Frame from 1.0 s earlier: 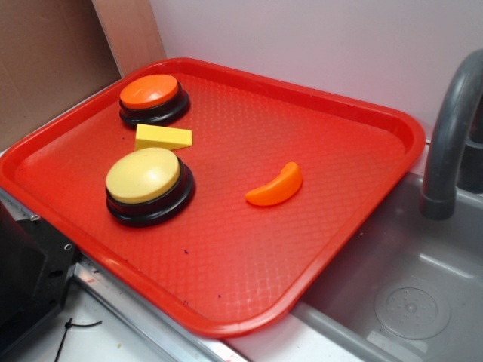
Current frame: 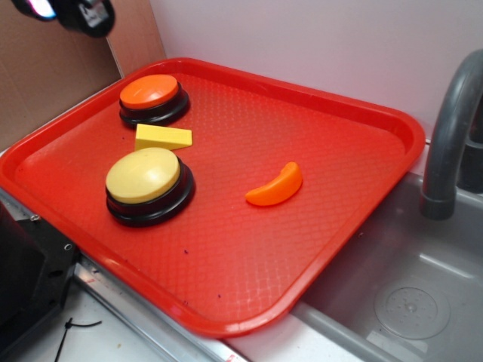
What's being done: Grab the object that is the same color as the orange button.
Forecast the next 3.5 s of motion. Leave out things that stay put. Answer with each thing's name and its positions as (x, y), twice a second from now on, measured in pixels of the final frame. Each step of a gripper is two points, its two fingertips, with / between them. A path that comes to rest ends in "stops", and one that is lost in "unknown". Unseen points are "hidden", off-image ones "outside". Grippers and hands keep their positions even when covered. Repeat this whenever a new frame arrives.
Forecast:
orange toy fruit slice: (278, 188) (278, 188) (278, 188) (277, 188) (276, 189) (264, 173) (198, 109) (115, 19)
robot's right gripper: (61, 18)/(103, 29) (171, 85)/(223, 101) (237, 141)/(287, 160) (254, 182)/(302, 206) (270, 187)/(301, 202) (272, 187)/(297, 198) (200, 112)/(223, 123) (98, 5)/(123, 7)

